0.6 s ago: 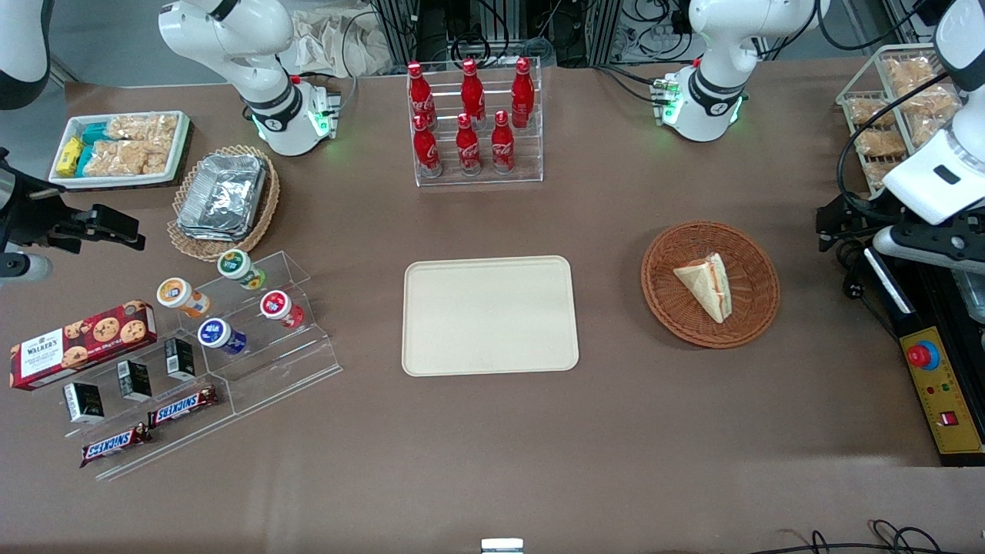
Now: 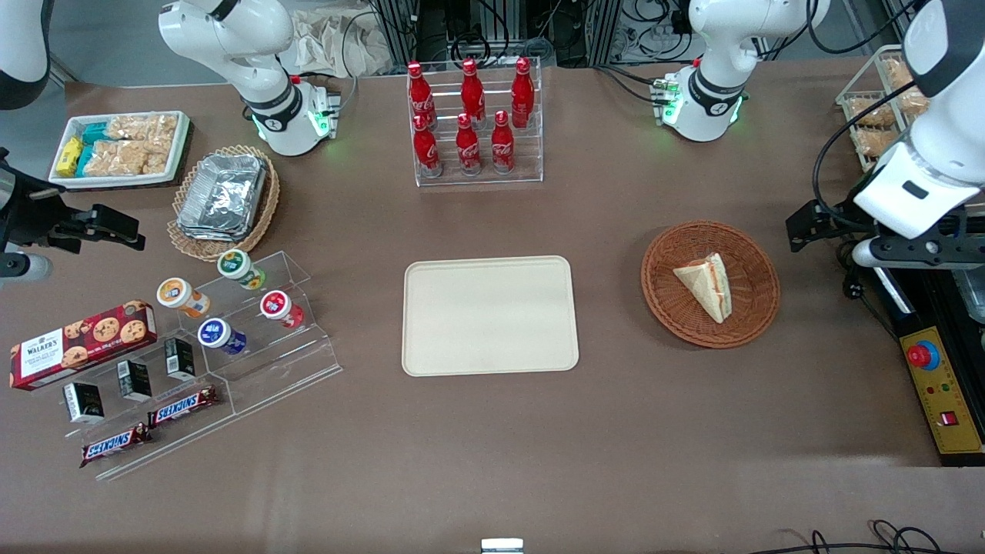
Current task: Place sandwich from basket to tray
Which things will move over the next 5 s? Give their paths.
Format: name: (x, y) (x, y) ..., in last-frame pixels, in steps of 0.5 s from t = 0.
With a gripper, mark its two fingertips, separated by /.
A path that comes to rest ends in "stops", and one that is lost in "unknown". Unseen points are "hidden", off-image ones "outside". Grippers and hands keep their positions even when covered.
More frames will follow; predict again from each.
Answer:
triangular sandwich: (706, 285) (706, 285) (706, 285) (706, 285) (707, 285) (713, 285) (736, 267) (667, 283) (602, 298) (570, 311) (555, 320)
gripper: (792, 249)/(855, 250) (750, 261)/(801, 246) (725, 284)/(757, 257) (705, 295)/(731, 269) (696, 294)/(717, 274) (704, 287)/(716, 278) (729, 260)/(741, 254) (643, 253)/(657, 250) (594, 277)/(607, 277) (560, 293)/(572, 294) (552, 310)/(562, 310)

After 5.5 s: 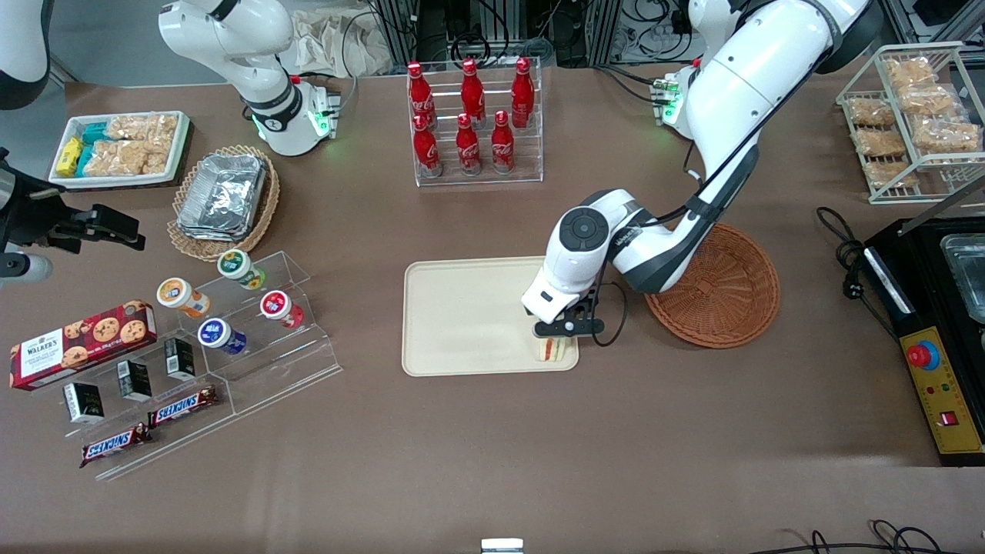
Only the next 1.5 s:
gripper: (538, 319)/(567, 318) (545, 325)/(590, 317) (614, 285)/(669, 278) (759, 216)/(827, 220)

